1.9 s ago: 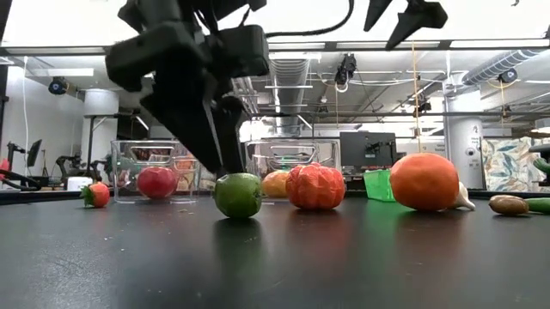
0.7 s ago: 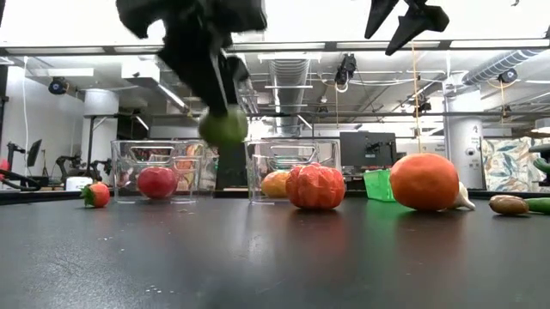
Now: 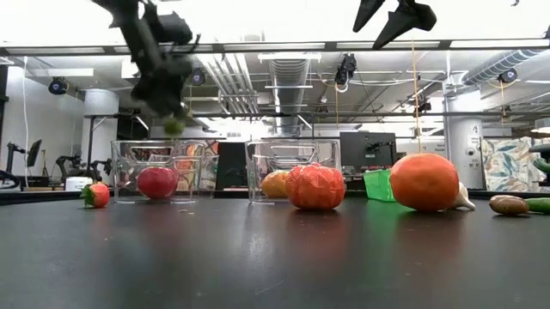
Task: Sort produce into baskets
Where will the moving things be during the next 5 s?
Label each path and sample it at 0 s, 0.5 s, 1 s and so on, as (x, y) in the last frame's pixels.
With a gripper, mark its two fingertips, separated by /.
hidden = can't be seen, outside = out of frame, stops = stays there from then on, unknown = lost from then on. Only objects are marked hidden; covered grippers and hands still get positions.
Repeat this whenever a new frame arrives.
green lime: (174, 125) (174, 154) (176, 158) (187, 179) (192, 187) stops
left gripper: (168, 119)/(182, 119) (171, 150)/(183, 150) (169, 154)/(186, 155) (176, 137)/(190, 133) (172, 102)/(185, 86) (153, 64)/(159, 33) (101, 65)/(130, 22) (48, 65)/(100, 11) (16, 77)/(49, 32) (0, 92)/(12, 58) (0, 107)/(5, 82)
right gripper: (353, 33)/(374, 50) (353, 33)/(374, 50) (353, 33)/(374, 50) (353, 33)/(374, 50) (353, 31)/(375, 50) (355, 30)/(377, 54) (369, 54)/(389, 73) (382, 78)/(401, 92) (350, 86)/(373, 103) (318, 102)/(347, 120) (306, 136)/(338, 149)

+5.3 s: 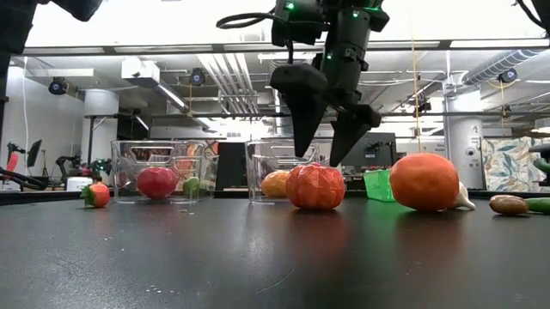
wrinkled orange pumpkin: (315, 186) (314, 186) (314, 184) (305, 169) (297, 154) (292, 149) (289, 149) (286, 149) (284, 149) (276, 175) (285, 183)
left gripper: (0, 116)/(0, 96) (0, 120)/(0, 99) (0, 118)/(3, 94) (27, 101)/(40, 75) (54, 83)/(76, 55) (50, 73)/(78, 45) (24, 68)/(56, 42) (13, 66)/(48, 41) (15, 67)/(51, 42) (17, 67)/(53, 43) (3, 55)/(37, 50)
right gripper: (299, 157)/(333, 167) (293, 179)/(332, 176) (294, 179)/(332, 174) (289, 163)/(321, 160) (283, 147)/(311, 146) (279, 141)/(306, 141) (276, 142)/(303, 142) (273, 142)/(302, 142) (271, 142)/(301, 142) (273, 143)/(299, 153) (276, 101)/(300, 118)

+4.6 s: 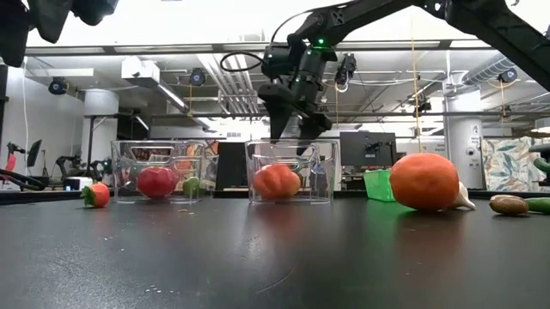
wrinkled orange pumpkin: (274, 182) (288, 184) stops
dark red apple: hidden hidden hidden hidden hidden (1, 137) (86, 95) (180, 68) (182, 124) (188, 171) (189, 180)
left gripper: (17, 67)/(53, 43) (0, 52)/(33, 52) (0, 120)/(0, 110) outside outside (0, 129)/(3, 125) (75, 88)/(96, 85) (161, 61)/(197, 62) (168, 117)/(196, 119) (179, 149)/(205, 148) (186, 127)/(210, 121)
right gripper: (273, 143)/(298, 155) (277, 91)/(300, 109) (274, 73)/(297, 93) (275, 80)/(298, 100) (276, 84)/(299, 104) (276, 84)/(299, 105) (281, 85)/(301, 106) (293, 79)/(308, 100) (294, 68)/(309, 87) (294, 69)/(308, 86) (339, 78)/(355, 82)

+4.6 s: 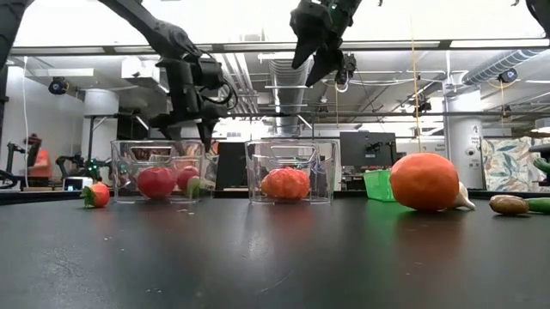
white garlic bulb: (456, 196) (456, 196) (456, 196) (456, 196) (456, 196) (456, 196) (455, 196) (441, 165) (419, 148) (397, 155) (384, 161)
left gripper: (181, 154)/(207, 153) (188, 121)/(211, 113) (194, 88)/(214, 74) (198, 68)/(217, 50) (197, 68)/(217, 50) (197, 69)/(217, 51) (197, 69)/(217, 51) (197, 69)/(217, 51) (191, 67)/(212, 46) (181, 63)/(202, 38) (174, 61)/(195, 34)
right gripper: (294, 70)/(308, 87) (351, 80)/(367, 81) (408, 91)/(427, 75) (456, 130)/(485, 111) (453, 171)/(484, 168) (449, 196)/(476, 201) (446, 197)/(465, 201) (436, 164)/(448, 167) (416, 147)/(425, 148) (394, 156)/(406, 155) (381, 164)/(394, 162)

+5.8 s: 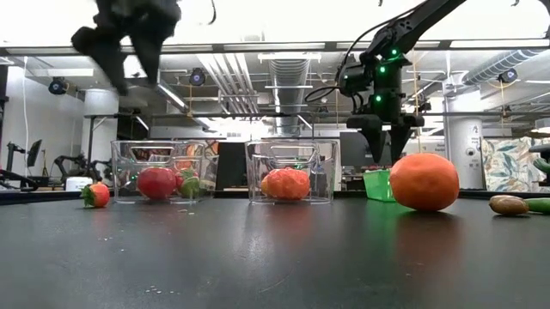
red strawberry: (95, 195) (95, 195) (95, 195) (95, 195) (121, 160) (153, 116) (175, 96) (181, 140) (184, 189) stops
left gripper: (124, 95)/(154, 86) (93, 160)/(125, 158) (88, 177)/(120, 181) (83, 195)/(114, 203) (111, 162)/(136, 171) (147, 117)/(165, 124) (171, 98)/(185, 104) (175, 115)/(189, 119) (186, 114)/(202, 110) (206, 84)/(222, 74) (210, 36)/(224, 21)
right gripper: (376, 163)/(394, 164) (376, 162)/(394, 163) (376, 162)/(394, 163) (376, 161)/(394, 162) (375, 161)/(393, 162) (374, 161)/(393, 162) (375, 147)/(393, 149) (377, 113)/(395, 118) (383, 86)/(402, 97) (424, 67)/(443, 82) (489, 107)/(506, 113)

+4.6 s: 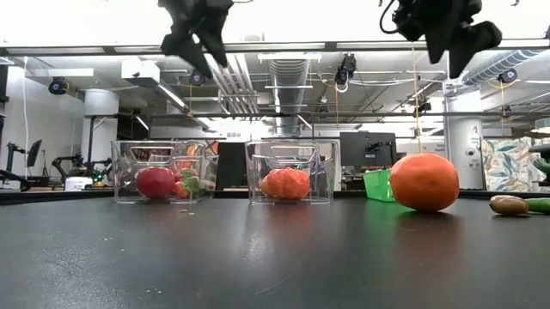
small green cucumber: (540, 205) (540, 205) (540, 205) (540, 205) (528, 196) (471, 152) (420, 124) (391, 122) hidden hidden hidden
left gripper: (210, 78)/(225, 67) (211, 25)/(223, 9) (210, 21)/(222, 6) (210, 18)/(220, 3) (205, 19)/(214, 4) (183, 40)/(188, 23) (161, 62)/(165, 42) (153, 73)/(162, 50) (166, 66)/(176, 43) (168, 66)/(176, 45) (177, 48)/(180, 21)
right gripper: (434, 64)/(452, 79) (503, 118)/(520, 122) (514, 150)/(527, 154) (524, 183)/(535, 187) (521, 200)/(529, 204) (463, 156)/(471, 157) (412, 128)/(420, 129) (384, 134)/(393, 135) (381, 135)/(398, 140) (389, 107)/(423, 121) (410, 128)/(429, 142)

